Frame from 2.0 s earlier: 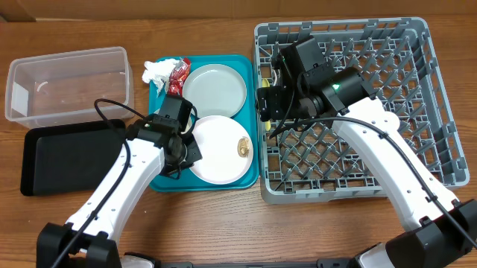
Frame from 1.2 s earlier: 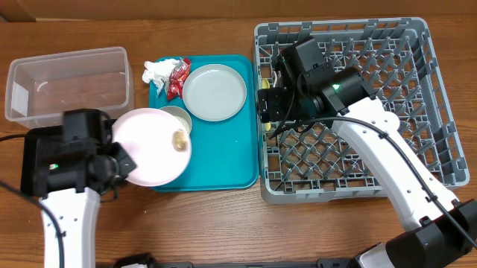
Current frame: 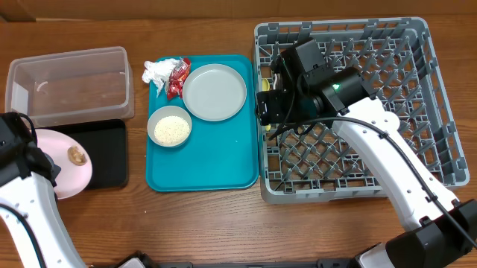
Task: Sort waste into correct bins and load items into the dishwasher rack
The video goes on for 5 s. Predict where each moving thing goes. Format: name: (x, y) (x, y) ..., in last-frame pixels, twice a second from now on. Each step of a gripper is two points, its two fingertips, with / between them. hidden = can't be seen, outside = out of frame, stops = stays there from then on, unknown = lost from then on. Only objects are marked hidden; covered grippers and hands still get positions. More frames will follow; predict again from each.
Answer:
pink plate: (49, 163) (37, 151) (25, 138) (54, 130) (78, 104) (171, 75) (198, 77) (212, 81) (210, 76) (217, 74) (284, 69)
robot's left gripper: (26, 195)/(26, 195) (7, 182)/(7, 182) (3, 164)/(3, 164) (40, 140)/(41, 140) (58, 136)/(58, 136) (135, 93)/(135, 92) (155, 93)/(155, 93) (170, 94)/(170, 94) (168, 89)/(169, 89) (154, 91)/(179, 86) (131, 99)/(163, 93)
robot's right gripper: (256, 113)/(286, 110) (257, 115)/(287, 112) (257, 116)/(287, 113) (258, 116)/(287, 113) (261, 115)/(289, 111) (251, 105)/(277, 95) (244, 87)/(264, 79) (242, 81)/(250, 77) (242, 82)/(246, 79) (250, 78)/(254, 76) (315, 63)/(320, 62)

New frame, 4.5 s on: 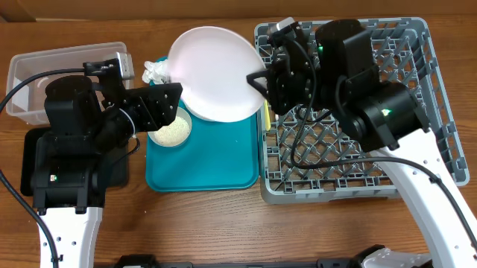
pink plate: (217, 74) (284, 69) (350, 64) (367, 62) (366, 62) (362, 62) (367, 63) (360, 74) stops
robot's left gripper: (154, 91)/(179, 86) (131, 99)/(163, 93) (98, 101)/(146, 93) stops
robot's right gripper: (250, 78)/(254, 76) (315, 63)/(320, 62) (378, 71)/(383, 72) (386, 71)/(390, 72) (386, 69)/(390, 70) (380, 67)/(384, 67) (385, 69)/(389, 69) (377, 77)/(381, 77) (378, 77)/(381, 77) (359, 77)/(385, 75) (287, 72)/(315, 66)

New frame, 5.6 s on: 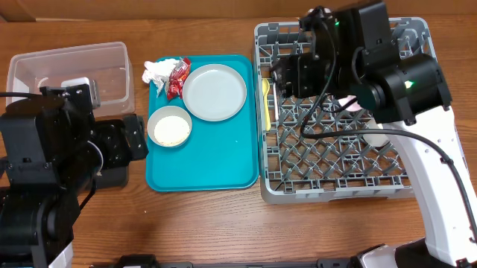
grey plate: (214, 92) (214, 92) (214, 92) (214, 92) (213, 92) (202, 94) (187, 97) (186, 90) (197, 89) (227, 104) (235, 104)
small grey bowl: (169, 127) (169, 127) (169, 127) (169, 127) (169, 127) (168, 134) (165, 145) stops
white rice: (171, 130) (171, 130) (171, 130) (171, 130) hidden hidden (168, 148) stops
crumpled white napkin: (160, 74) (160, 74) (160, 74) (160, 74) (160, 74) (153, 70) (143, 64) (143, 65) hidden (143, 65) (143, 65)
red foil wrapper: (177, 79) (177, 79) (177, 79) (177, 79) (177, 79) (166, 83) (151, 92) (153, 94) hidden hidden hidden
robot's left gripper: (90, 131)/(141, 121) (90, 131)/(141, 121) (112, 120)/(158, 111) (194, 102)/(228, 99) (215, 103)/(234, 113) (211, 110)/(216, 113) (211, 115)/(211, 115) (219, 96)/(220, 96) (214, 111)/(214, 111) (225, 134)/(225, 135) (226, 142)/(226, 143)
robot's right gripper: (265, 76)/(293, 70) (314, 57)/(351, 61) (286, 65)/(327, 63) (284, 78)/(323, 76) (284, 86)/(322, 85) (285, 89)/(322, 89) (285, 90)/(322, 89) (284, 82)/(320, 81) (295, 70)/(330, 69) (279, 71)/(306, 74) (262, 74)/(271, 88)

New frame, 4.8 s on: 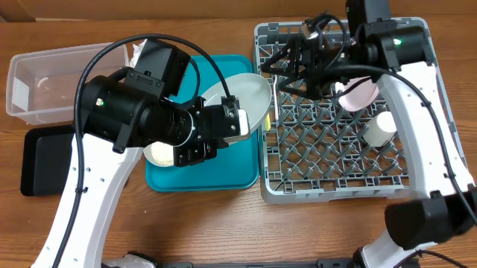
grey plate: (235, 109) (234, 96) (234, 84) (304, 67) (359, 57) (352, 69) (341, 90) stops
robot's left gripper: (225, 145)/(225, 145) (228, 136)/(228, 136) (230, 116)/(232, 142) (192, 51)/(225, 101) (84, 50)/(156, 60) (93, 56)/(161, 64) (101, 52)/(167, 60) (104, 85)/(166, 91) (113, 147)/(148, 132) (140, 164)/(160, 155) (145, 163)/(155, 158)
robot's right gripper: (263, 71)/(278, 86) (263, 78)/(269, 89) (266, 82)/(268, 85) (310, 66)/(313, 67) (388, 55)/(392, 56) (373, 62)/(377, 62) (344, 72)/(366, 69) (327, 42)/(361, 42) (308, 72)/(339, 73) stops

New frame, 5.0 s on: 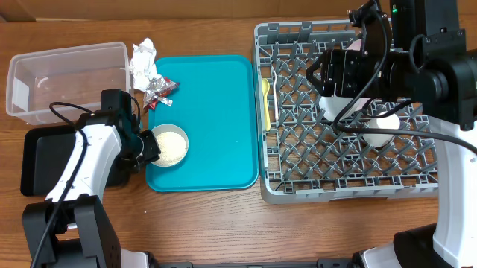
small grey bowl: (165, 145) (165, 145) (165, 146) (165, 146) (164, 143) (139, 144) (99, 148) (69, 150) (52, 147) (44, 145) (37, 149)
white rice: (168, 148) (168, 148) (168, 148) (168, 149) (166, 146) (140, 148) (99, 154) (70, 161) (60, 169) (55, 175) (57, 175)
robot's left gripper: (145, 163)/(155, 158) (147, 162)/(153, 159) (147, 137)/(170, 131) (181, 145)/(194, 145) (185, 144)/(186, 144) (176, 136)/(176, 136) (111, 136)/(111, 136) (80, 137)/(80, 137) (64, 139)/(64, 139) (45, 144)/(45, 144) (43, 148)/(43, 148)

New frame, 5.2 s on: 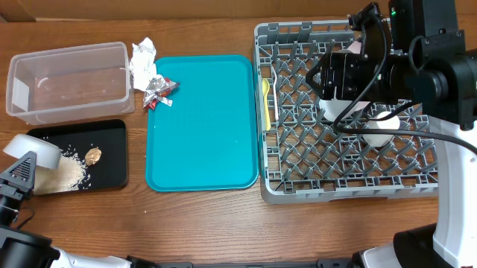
small grey bowl: (33, 152) (101, 118) (178, 79) (200, 48) (218, 74) (224, 93) (231, 104) (239, 93) (247, 88) (254, 87) (259, 86)
robot's left gripper: (33, 153)/(33, 153) (67, 108)/(67, 108) (185, 100)/(185, 100) (209, 97)/(209, 97) (220, 114)/(220, 114) (223, 121)/(223, 122) (215, 128)/(215, 128) (228, 123)/(228, 123) (231, 125)/(231, 125) (239, 122)/(239, 122) (230, 96)/(242, 142)
robot's right gripper: (307, 79)/(340, 81) (309, 75)/(342, 76) (297, 64)/(328, 56) (274, 52)/(301, 45) (267, 50)/(292, 41) (263, 54)/(286, 40) (260, 64)/(281, 52) (256, 71)/(275, 63) (248, 80)/(261, 74) (256, 79)/(257, 79) (261, 74)/(261, 74)

